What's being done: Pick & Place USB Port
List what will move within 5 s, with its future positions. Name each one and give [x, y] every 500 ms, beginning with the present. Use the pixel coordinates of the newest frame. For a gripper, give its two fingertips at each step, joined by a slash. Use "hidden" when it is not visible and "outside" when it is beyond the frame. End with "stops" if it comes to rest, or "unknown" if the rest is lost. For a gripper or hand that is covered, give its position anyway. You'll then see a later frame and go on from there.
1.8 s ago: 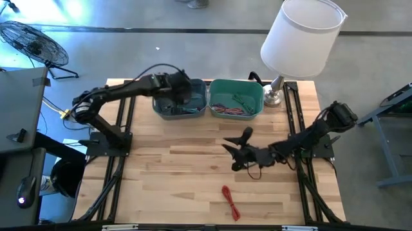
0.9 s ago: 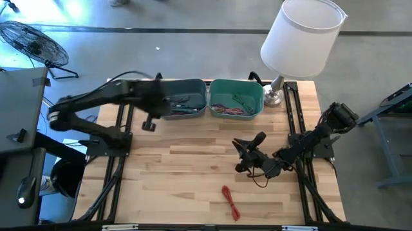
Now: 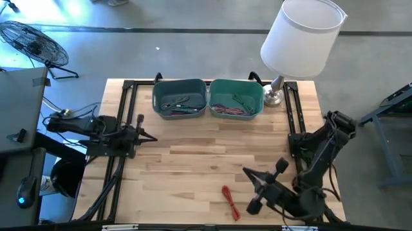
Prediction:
robot's left gripper: [158, 140]/[158, 140] [162, 149]/[162, 149] [160, 151]/[160, 151] [159, 148]/[159, 148] [160, 146]/[160, 146] [161, 143]/[161, 143] [162, 140]/[162, 140] [163, 144]/[163, 144] stops
robot's right gripper: [244, 168]/[244, 168] [248, 177]/[248, 177] [244, 168]/[244, 168] [234, 133]/[234, 133] [225, 109]/[225, 109] [202, 134]/[202, 134] [217, 163]/[217, 163] [217, 182]/[221, 178] [221, 193]/[226, 185] [226, 199]/[231, 194] [228, 200]/[232, 196]

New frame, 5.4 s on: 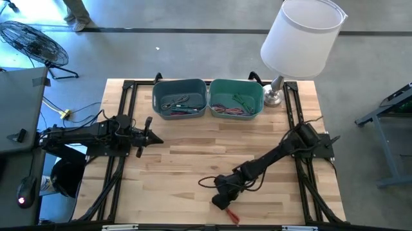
red coiled USB cable: [227, 210] [223, 205] [217, 165] [218, 128] hidden [233, 108] [231, 109] stops
robot's right gripper: [225, 205]/[228, 201] [221, 198]/[221, 198] [212, 164]/[212, 164] [215, 111]/[215, 111] [231, 94]/[231, 94] [232, 99]/[233, 97] [235, 100]/[238, 95] [245, 98]/[245, 98] [259, 107]/[259, 107] [254, 133]/[254, 133] [251, 147]/[251, 147]

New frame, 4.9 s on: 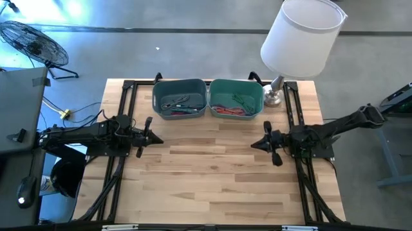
robot's right gripper: [251, 146]/[251, 146] [251, 147]/[251, 147] [250, 141]/[250, 141] [251, 141]/[251, 141] [256, 140]/[256, 140] [259, 140]/[259, 140] [260, 139]/[260, 139] [260, 139]/[260, 139] [259, 131]/[259, 131] [259, 127]/[259, 127] [259, 127]/[259, 127]

